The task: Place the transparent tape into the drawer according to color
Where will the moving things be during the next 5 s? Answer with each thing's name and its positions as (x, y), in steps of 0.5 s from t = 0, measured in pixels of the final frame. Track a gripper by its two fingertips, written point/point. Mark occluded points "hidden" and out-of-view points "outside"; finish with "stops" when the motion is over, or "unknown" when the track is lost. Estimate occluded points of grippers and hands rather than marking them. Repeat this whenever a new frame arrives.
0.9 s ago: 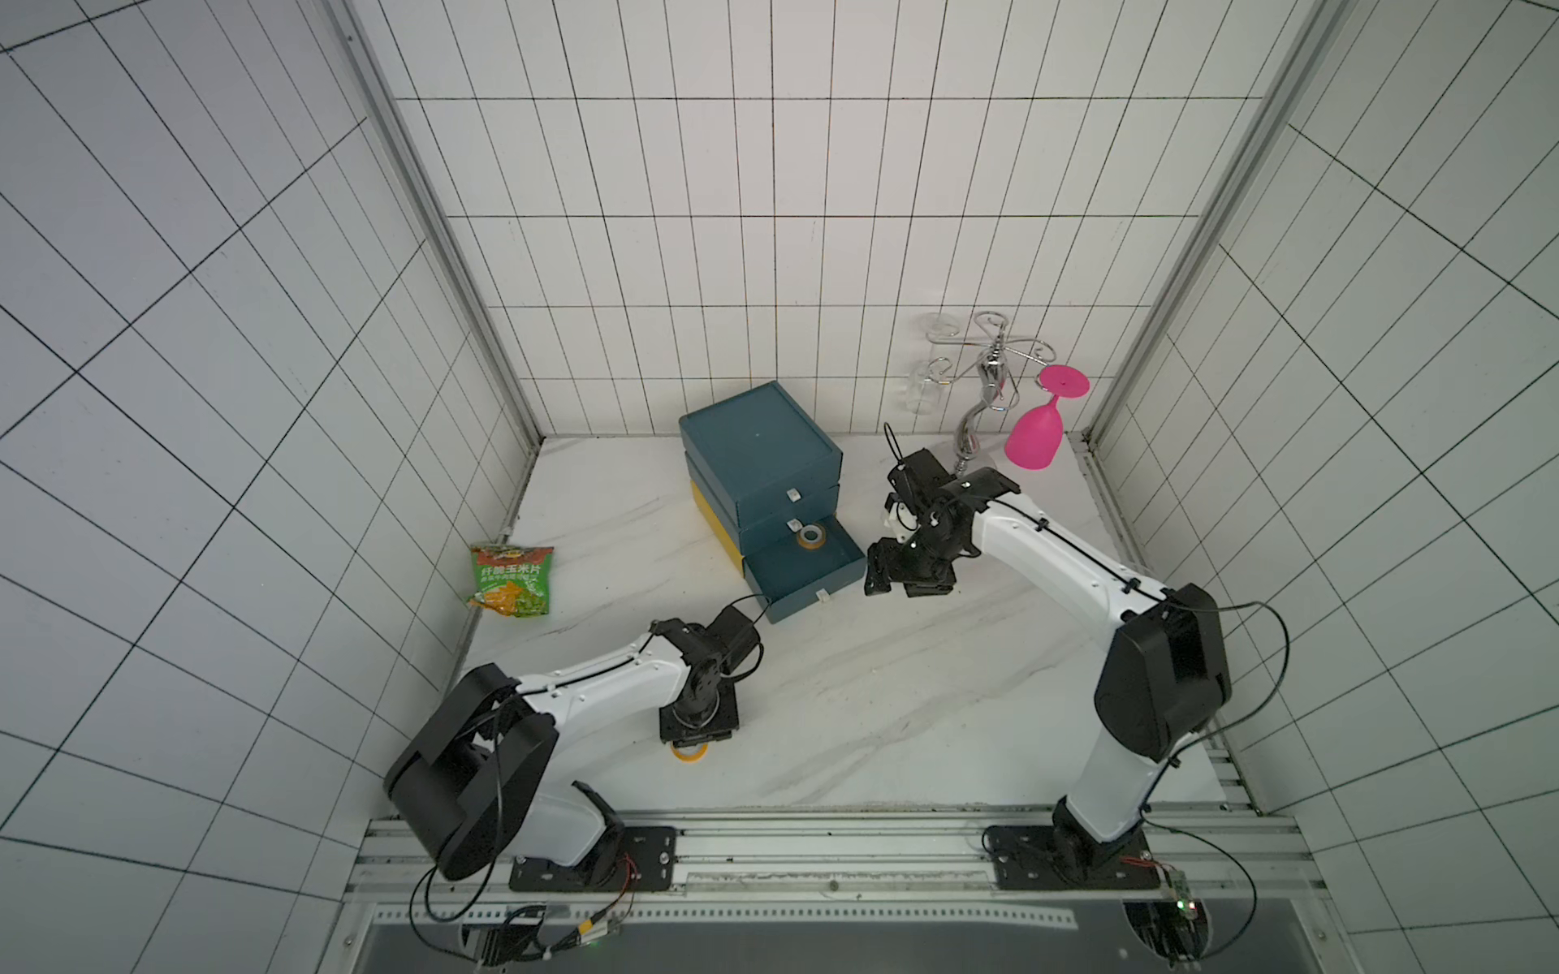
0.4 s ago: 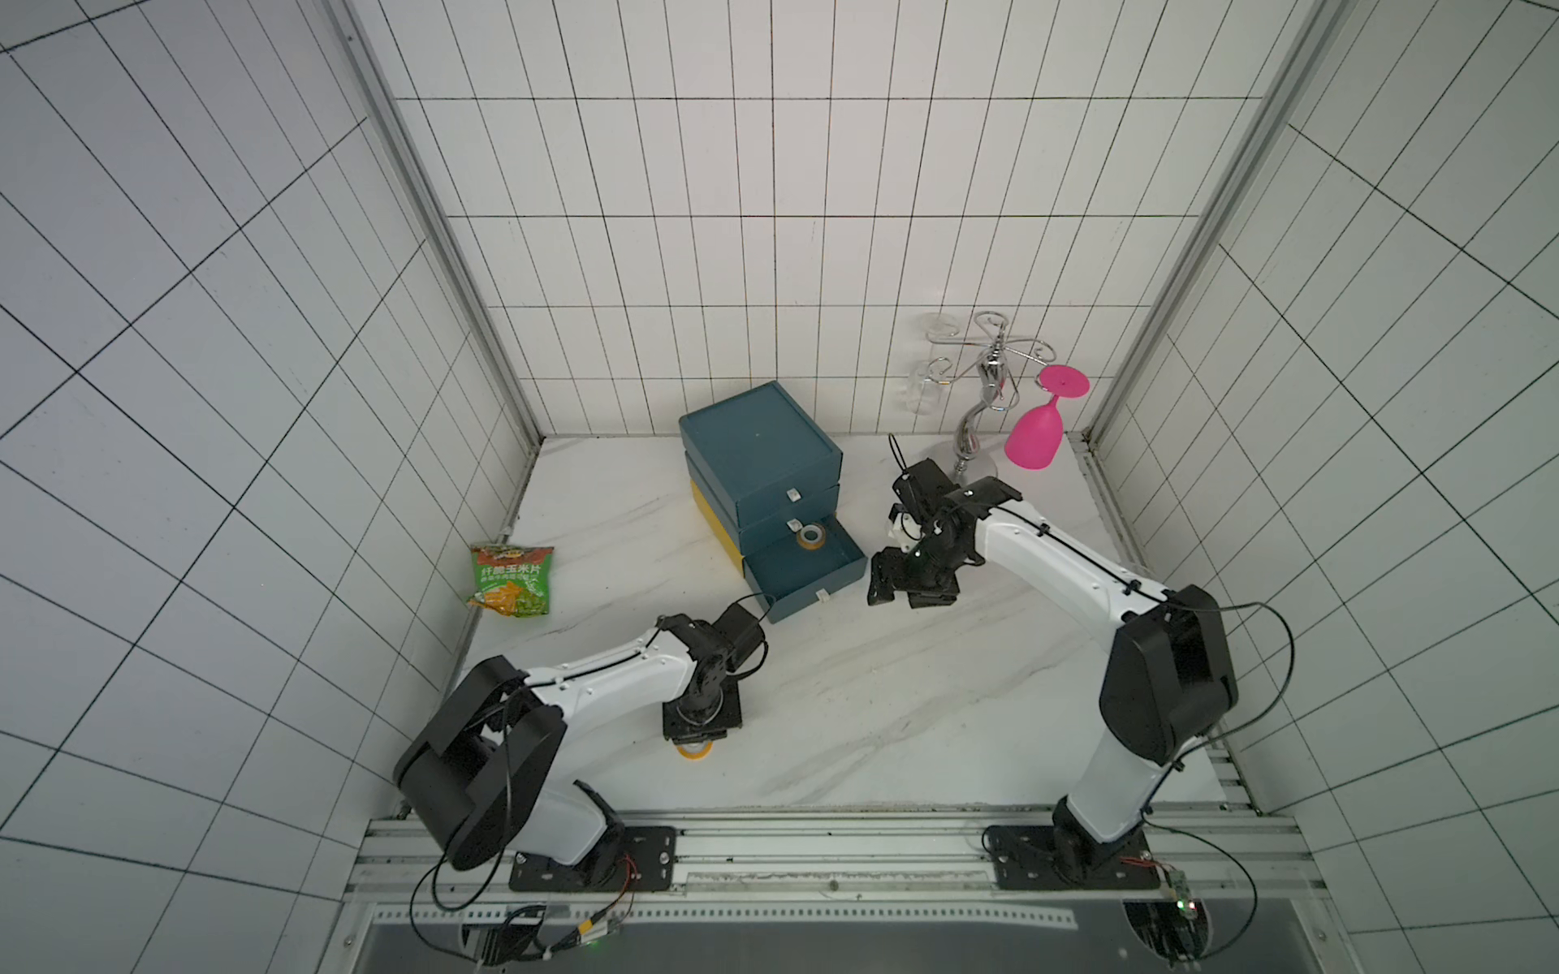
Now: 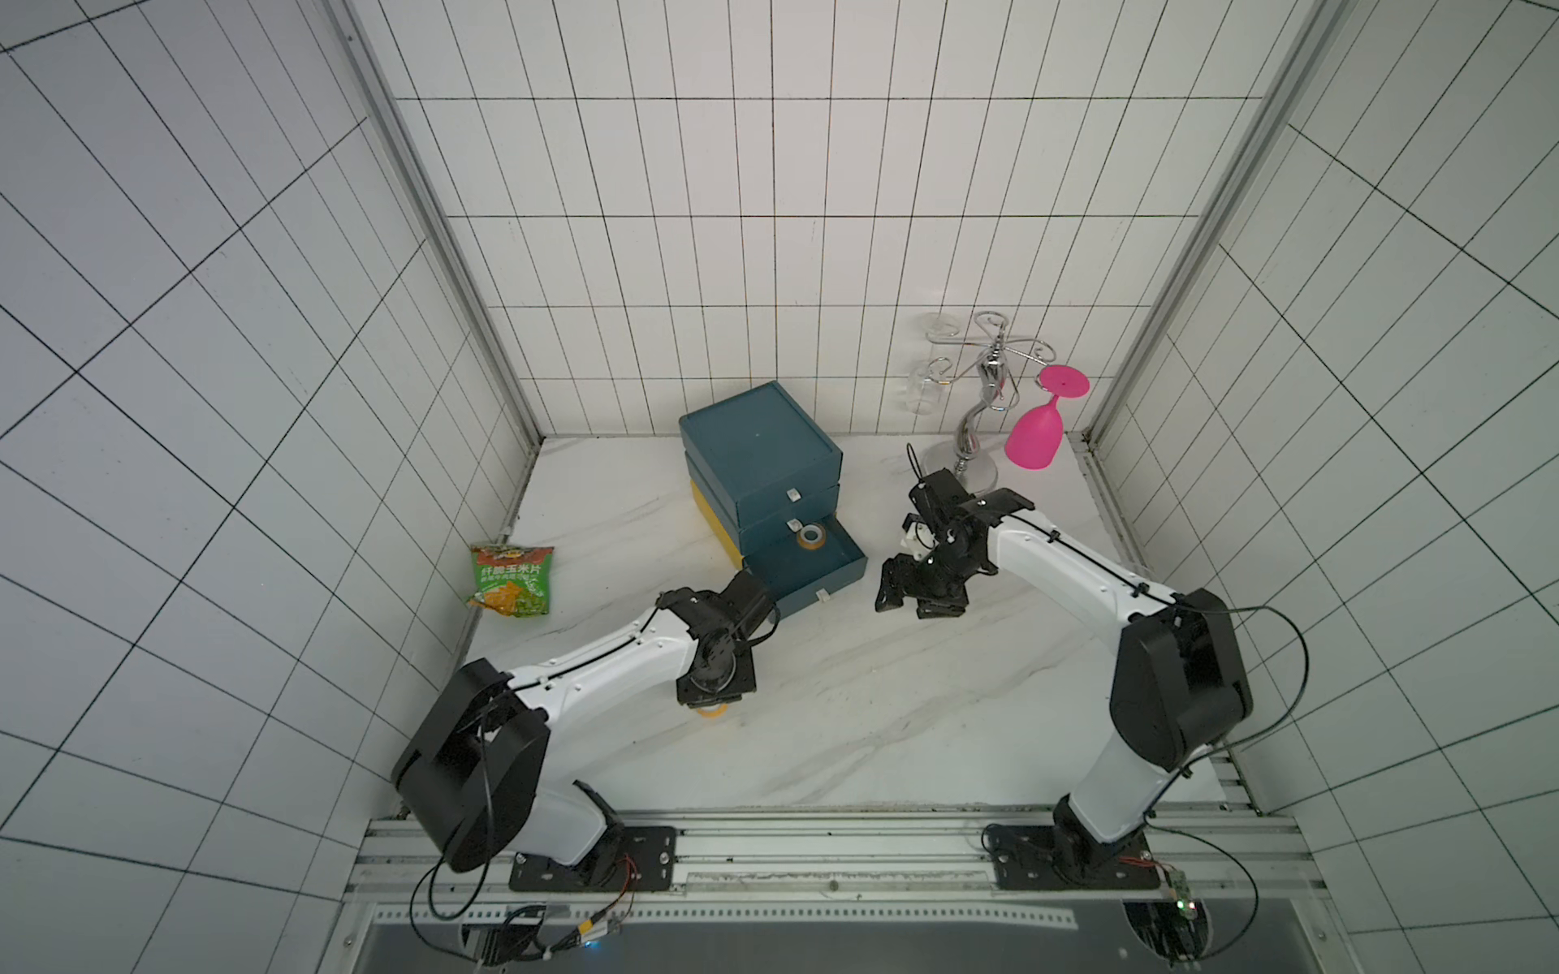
transparent tape roll with yellow core: (714, 704) (748, 626) hidden hidden (794, 580) (794, 580) (794, 580) (794, 580) (792, 575) (788, 568) (781, 557)
robot's left gripper: (720, 695)/(728, 694) (751, 616)/(759, 614) (779, 577)/(787, 576) (790, 559)/(797, 558) (776, 553)/(814, 551) (746, 518)/(794, 501) (713, 483)/(753, 458) (715, 491)/(752, 470) stops
robot's right gripper: (878, 607)/(917, 615) (892, 599)/(931, 610) (895, 588)/(933, 601) (898, 587)/(936, 600) (892, 585)/(930, 598) (857, 585)/(893, 591) (830, 583)/(862, 583) (823, 602)/(843, 599) (818, 588)/(834, 586) (814, 572)/(828, 569) (808, 564)/(820, 561)

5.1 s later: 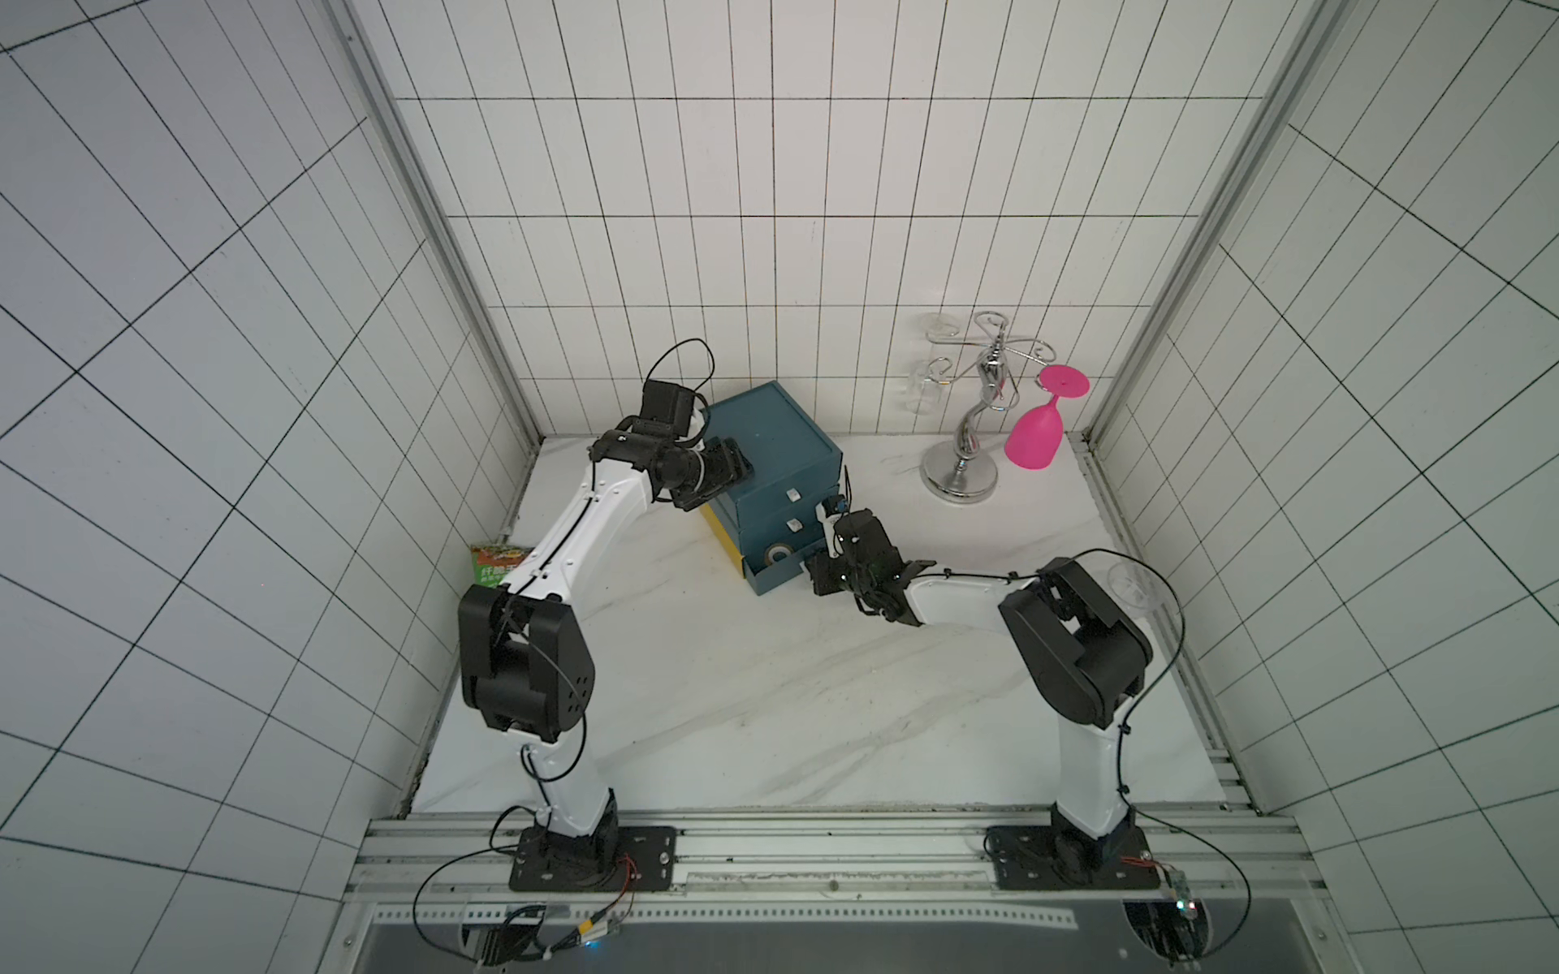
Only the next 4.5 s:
teal drawer: (784, 541) (775, 528) (770, 524) (763, 519) stops
robot's left gripper: (719, 491)/(753, 472) (719, 491)/(753, 472) (719, 491)/(752, 473) (719, 490)/(752, 473) (693, 490)/(741, 465) (626, 552)/(682, 531) (602, 560)/(658, 546) (586, 562)/(646, 551) stops
robot's right gripper: (806, 559)/(818, 557) (800, 547)/(811, 545) (797, 540)/(808, 538) (787, 533)/(799, 532) (809, 541)/(844, 537) (892, 551)/(947, 552) (1011, 557)/(1077, 573) (1028, 571)/(1091, 585) stops

